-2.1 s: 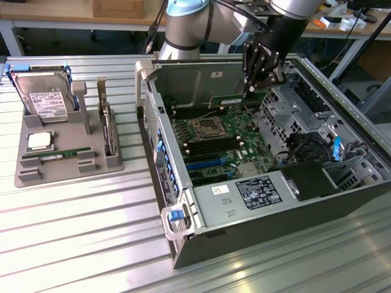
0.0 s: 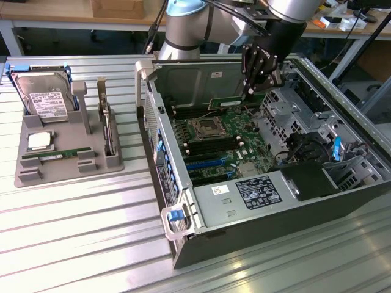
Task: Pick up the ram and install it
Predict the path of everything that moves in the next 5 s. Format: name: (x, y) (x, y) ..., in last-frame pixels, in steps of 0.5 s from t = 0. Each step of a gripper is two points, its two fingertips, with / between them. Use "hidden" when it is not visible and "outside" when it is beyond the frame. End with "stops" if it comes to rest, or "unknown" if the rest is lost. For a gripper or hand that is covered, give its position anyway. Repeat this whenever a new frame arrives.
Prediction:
green RAM stick: (236, 103) (236, 103) (236, 104) (236, 105) (235, 105) (235, 106) (234, 107) (234, 109) stops
gripper: (244, 98)/(245, 98) (244, 98)/(244, 99) (244, 99)/(244, 100) (243, 100)/(244, 100) (243, 101)/(243, 101) (243, 102)/(243, 102) (242, 103)/(243, 104) (242, 104)/(242, 105) stops

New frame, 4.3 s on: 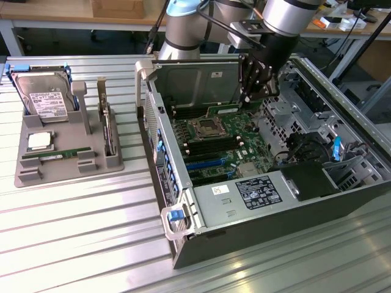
green RAM stick: (234, 109) (234, 110) (233, 111) (233, 112) (232, 113) (232, 114) (232, 115) (231, 116) (231, 118) stops
gripper: (241, 105)/(242, 106) (241, 106)/(241, 106) (241, 107)/(241, 107) (240, 108)/(240, 108) (240, 109)/(240, 109) (239, 110)/(240, 110) (239, 111)/(239, 111) (238, 112)/(239, 113) (238, 113)/(238, 114) stops

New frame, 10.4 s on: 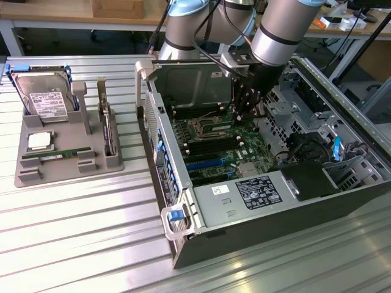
green RAM stick: (227, 127) (227, 127) (227, 128) (227, 128) (227, 129) (227, 130) (227, 131) (227, 135) (225, 137) (223, 138) (222, 139)
gripper: (234, 122)/(234, 123) (234, 123)/(234, 123) (234, 123)/(234, 124) (234, 124)/(234, 124) (233, 124)/(234, 125) (233, 125)/(234, 125) (234, 127)/(234, 128) (235, 131)/(235, 131) (231, 132)/(232, 133) (229, 134)/(230, 134) (228, 134)/(229, 135)

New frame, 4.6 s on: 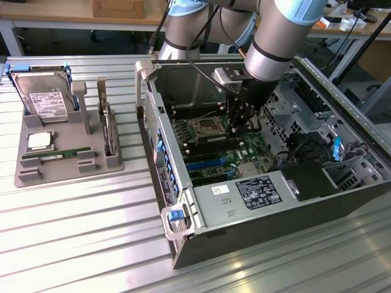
green RAM stick: (222, 139) (221, 140) (220, 141) (219, 142) (218, 143) stops
gripper: (229, 134)/(229, 134) (228, 135)/(229, 136) (227, 136)/(228, 137) (226, 138)/(226, 138) (225, 139)/(225, 140) stops

